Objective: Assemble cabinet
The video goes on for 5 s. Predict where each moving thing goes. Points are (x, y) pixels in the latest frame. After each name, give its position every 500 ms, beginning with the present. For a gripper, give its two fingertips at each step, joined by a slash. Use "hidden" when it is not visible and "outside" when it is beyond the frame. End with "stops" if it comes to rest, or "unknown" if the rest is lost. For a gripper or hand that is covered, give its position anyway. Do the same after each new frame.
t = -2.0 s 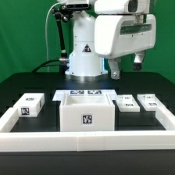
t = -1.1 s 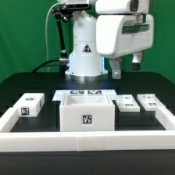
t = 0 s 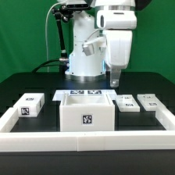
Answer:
white cabinet body: (87, 113) (87, 113) (87, 113) (86, 113) (86, 113) (89, 113) (100, 115) (112, 116) (122, 117) (130, 117) (138, 118)
gripper: (113, 86)/(109, 79) (110, 88)/(104, 80) (96, 93)/(93, 83) (95, 104)/(92, 93) (96, 107)/(94, 99) (95, 103)/(95, 102) (95, 103)/(94, 103) (103, 104)/(103, 104) (131, 108)/(131, 107) (144, 110)/(144, 110) (146, 113)/(142, 107)

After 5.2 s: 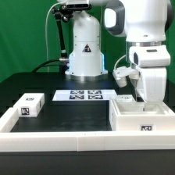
white cabinet door: (151, 103) (151, 103) (151, 103) (151, 103) (151, 103) (151, 103) (151, 102) (152, 102) (151, 101) (147, 92) (145, 92)
gripper: (147, 115)/(141, 106) (148, 116)/(140, 105) (150, 93)/(143, 86) (149, 91)/(143, 84) (152, 93)/(147, 85) (154, 100)/(149, 92) (154, 102)/(149, 94) (150, 102)/(148, 99) (149, 101)/(148, 100) (145, 90)/(145, 89) (143, 88)/(142, 88)

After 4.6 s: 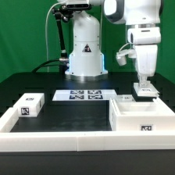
white cabinet door: (146, 90) (144, 92) (143, 94) (142, 94) (143, 93) (143, 94) (144, 95) (143, 97) (148, 103) (150, 106) (151, 108)
gripper: (143, 87)/(143, 87) (142, 89)/(142, 89) (138, 91)/(138, 91) (139, 91)/(138, 91) (139, 91)/(139, 90) (140, 92)/(139, 91) (140, 93)/(140, 92) (139, 95)/(138, 94) (143, 99)/(143, 98) (146, 103)/(145, 103) (147, 106)/(147, 105)

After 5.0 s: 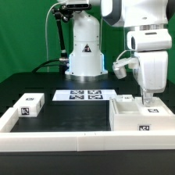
white cabinet door: (151, 108) (150, 106) (149, 105) stops
gripper: (147, 106)/(147, 105) (148, 107)/(145, 103) (150, 109)/(144, 101) (147, 100)/(142, 92) (138, 84)/(135, 78) (138, 85)/(135, 78) (130, 87)/(128, 80) (128, 94)/(126, 86) (128, 101)/(126, 91) (127, 105)/(126, 95) (126, 101)/(126, 98)

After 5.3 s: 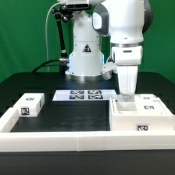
white cabinet door: (127, 103) (122, 95) (119, 87) (122, 91) (123, 94) (124, 96) (124, 97) (125, 100) (128, 105) (130, 107) (129, 108)
gripper: (126, 100)/(126, 99) (123, 92)/(122, 91) (119, 83)/(119, 83) (122, 86)/(122, 86) (122, 91)/(122, 90) (122, 92)/(122, 91) (121, 93)/(120, 92) (122, 95)/(122, 94) (125, 101)/(125, 100) (127, 104)/(127, 103) (128, 107)/(125, 101)

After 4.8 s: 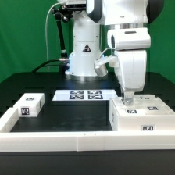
gripper: (127, 105)/(126, 103) (129, 109)/(124, 100) (129, 105)/(125, 96) (124, 80)/(124, 76) (122, 81)/(125, 77) (116, 85)/(138, 81) (114, 86)/(143, 82) (116, 88)/(148, 86) (117, 89)/(149, 88) (117, 95)/(148, 94) (115, 96)/(146, 95)

